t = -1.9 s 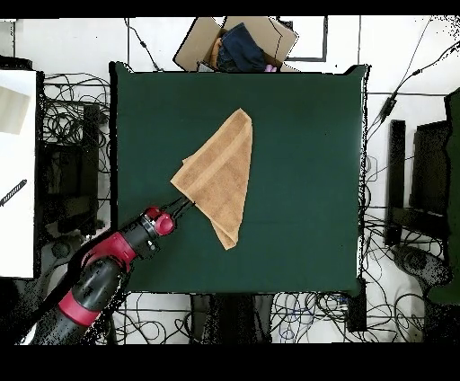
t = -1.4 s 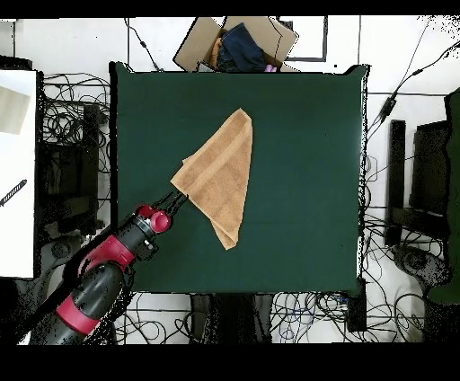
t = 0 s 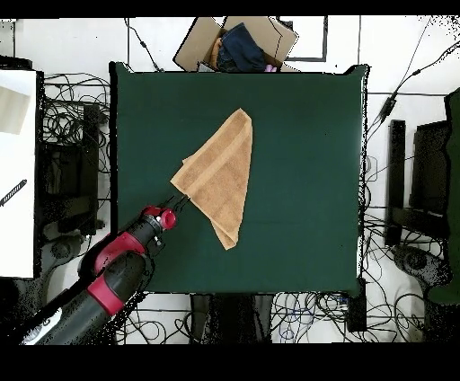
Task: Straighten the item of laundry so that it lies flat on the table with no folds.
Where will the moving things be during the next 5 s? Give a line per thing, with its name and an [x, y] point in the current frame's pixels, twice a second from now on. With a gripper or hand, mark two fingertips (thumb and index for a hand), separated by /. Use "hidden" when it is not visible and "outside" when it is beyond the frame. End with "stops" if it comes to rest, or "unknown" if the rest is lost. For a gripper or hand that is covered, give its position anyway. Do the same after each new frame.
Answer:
gripper: [175, 195]/[183, 196] [173, 196]/[181, 197] [170, 195]/[178, 195] [170, 193]/[178, 193] [168, 190]/[177, 190] [167, 187]/[176, 187] [166, 184]/[175, 183] [168, 177]/[177, 177] [168, 176]/[177, 175] [168, 175]/[177, 174] [168, 172]/[177, 171]

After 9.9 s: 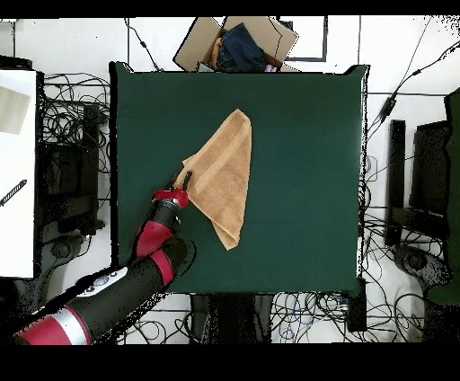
gripper: [174, 175]/[184, 174] [175, 176]/[184, 175] [175, 177]/[183, 176] [180, 178]/[180, 178] [180, 179]/[180, 179] [183, 181]/[183, 181] [188, 184]/[188, 184] [188, 184]/[188, 184] [187, 186]/[187, 186] [186, 192]/[186, 192] [187, 193]/[187, 193]

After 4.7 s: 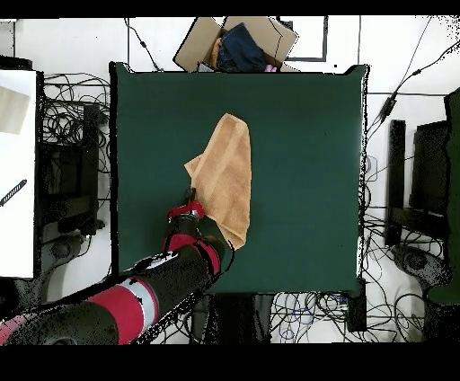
rainbow ring stacking toy: hidden hidden hidden hidden hidden [451, 35] [448, 44] [445, 45] hidden [443, 50] [444, 46]
human hand: outside outside outside outside outside [438, 41]/[434, 51] [443, 43]/[441, 54] [456, 35]/[457, 47] outside outside outside

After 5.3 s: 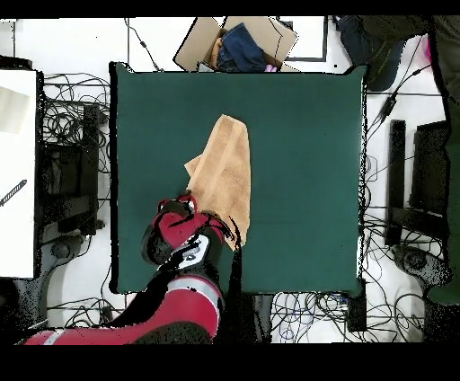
gripper: [182, 193]/[182, 193] [182, 190]/[182, 190] [183, 187]/[183, 187] [192, 190]/[192, 190] [200, 190]/[200, 190] [203, 188]/[203, 188] [208, 189]/[208, 189] [212, 191]/[212, 191] [219, 191]/[219, 191] [228, 192]/[228, 192] [224, 192]/[224, 192]

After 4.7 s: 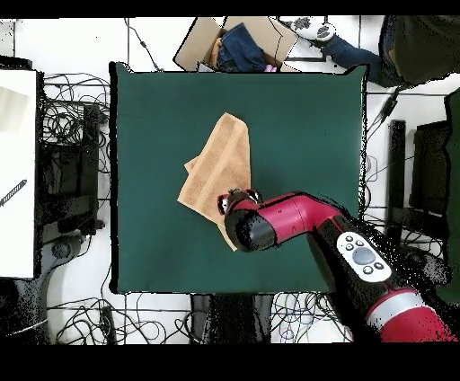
gripper: [230, 191]/[230, 191] [212, 199]/[212, 199] [172, 210]/[172, 210] [173, 210]/[173, 210] [174, 209]/[174, 209] [182, 214]/[182, 214] [181, 212]/[181, 212] [175, 208]/[175, 208] [165, 211]/[173, 208] [154, 217]/[167, 213] [156, 219]/[167, 215]

